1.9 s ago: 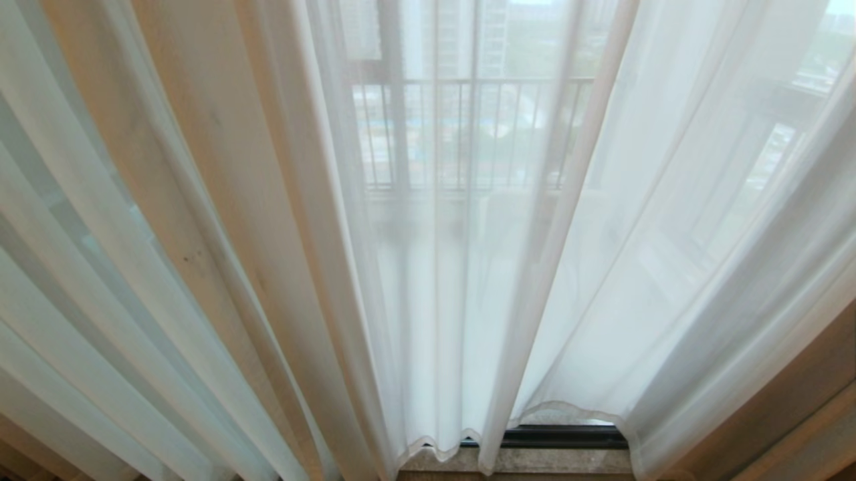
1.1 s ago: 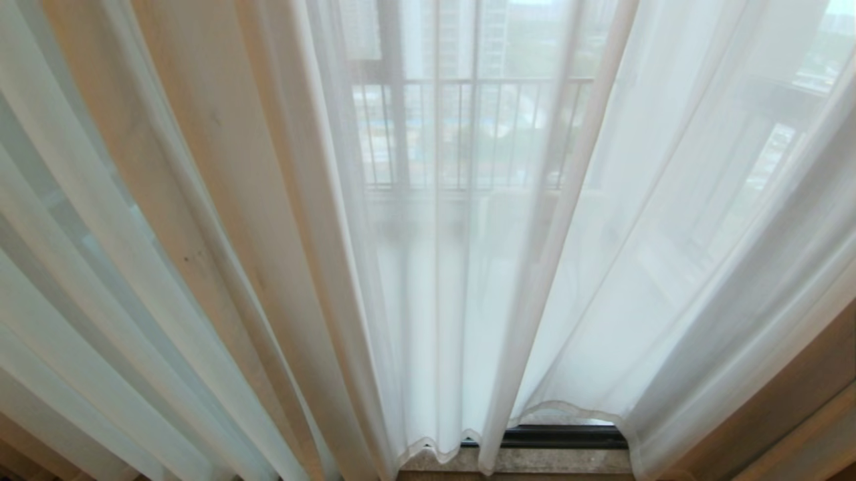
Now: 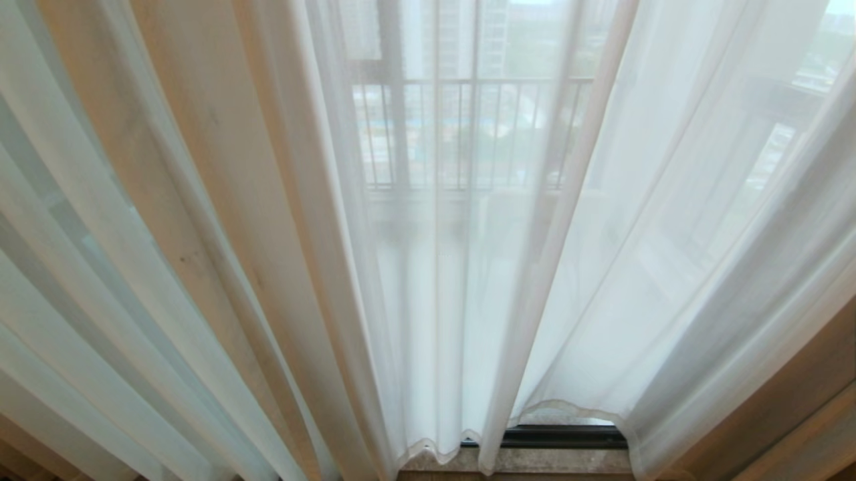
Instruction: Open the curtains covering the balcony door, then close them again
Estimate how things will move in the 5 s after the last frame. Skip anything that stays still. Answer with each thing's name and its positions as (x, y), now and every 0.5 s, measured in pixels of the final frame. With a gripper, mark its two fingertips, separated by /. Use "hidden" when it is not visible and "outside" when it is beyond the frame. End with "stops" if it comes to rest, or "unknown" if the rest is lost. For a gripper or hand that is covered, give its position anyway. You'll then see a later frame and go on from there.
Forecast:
robot's left gripper: outside outside outside outside (5, 455)/(9, 456) (25, 453)/(28, 453) (32, 439)/(36, 439) (36, 378)/(39, 378) (33, 275)/(59, 270) (53, 266)/(119, 249) (77, 245)/(149, 223)

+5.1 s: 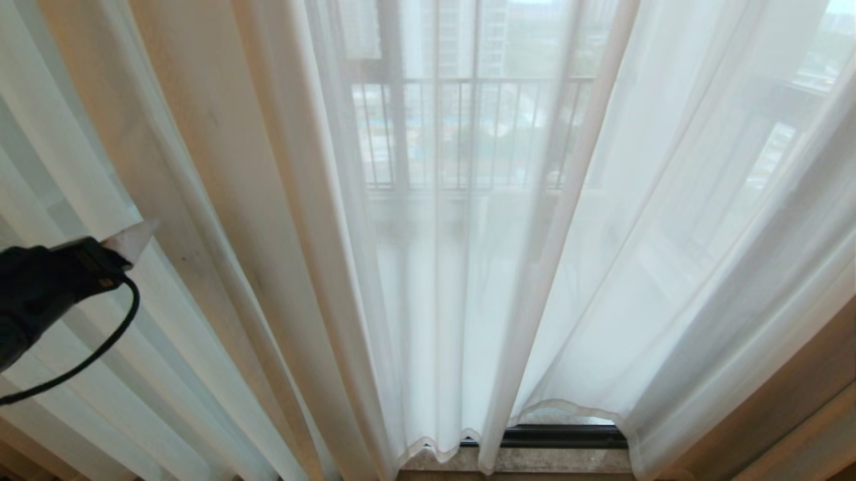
robot's left gripper: (84, 238)/(156, 216) (122, 207)/(188, 189) (138, 198)/(199, 177) (144, 181)/(195, 164) (167, 176)/(169, 176) (141, 170)/(143, 169) (91, 147)/(93, 146) (81, 151)/(85, 150) (77, 140)/(80, 140) (77, 127)/(80, 126) (80, 127)/(83, 126)

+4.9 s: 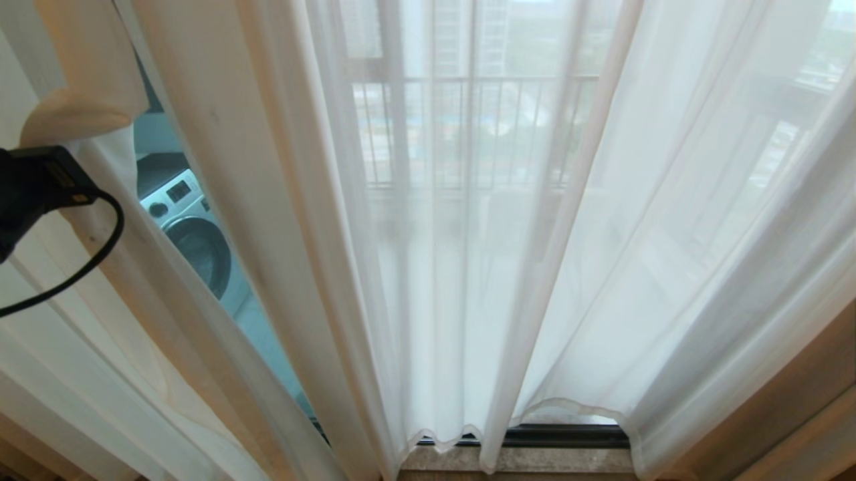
white sheer curtain: (108, 286) (118, 277) (130, 265) (155, 251) (180, 242) (205, 236) (231, 231) (245, 228) (259, 225) (276, 220) (262, 219)
robot's left gripper: (79, 125)/(82, 124) (83, 128)/(86, 127) (94, 132)/(97, 132) stops

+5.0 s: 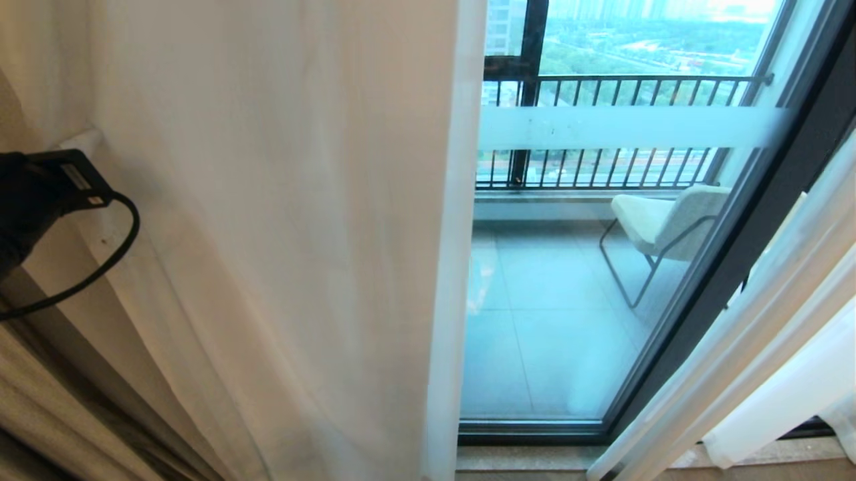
white sheer curtain: (262, 219) (247, 214) (232, 218) (209, 228) (171, 248) (140, 277) (110, 306) (92, 332) (86, 332) (90, 320) (94, 308)
robot's left gripper: (92, 130)/(95, 129) (41, 100)/(44, 99) outside outside outside outside outside outside outside outside outside

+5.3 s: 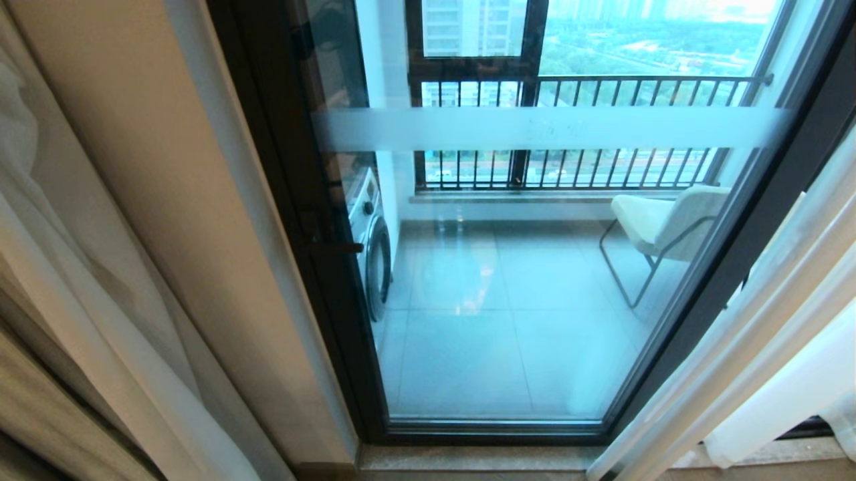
robot's left gripper: outside outside outside outside outside outside outside outside (19, 453)/(22, 453) outside outside

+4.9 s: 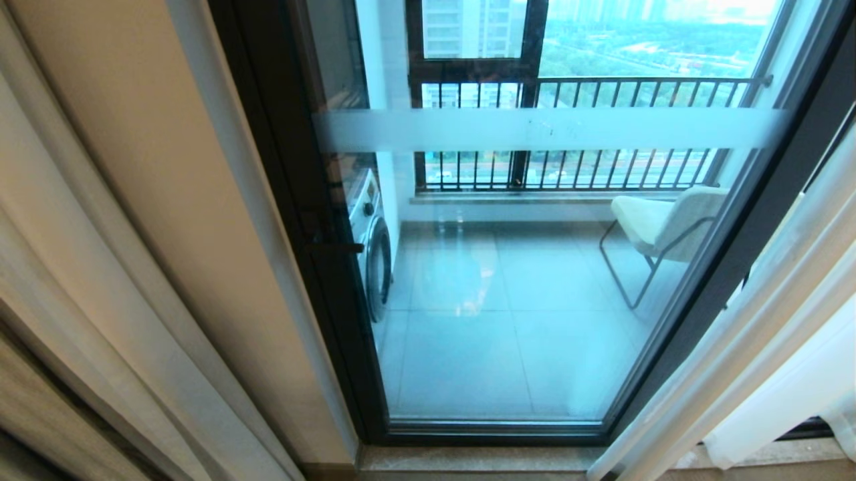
white sheer curtain: (100, 305) (100, 305) (100, 305) (100, 305) (95, 315) (86, 338) (78, 360) (74, 369) stops

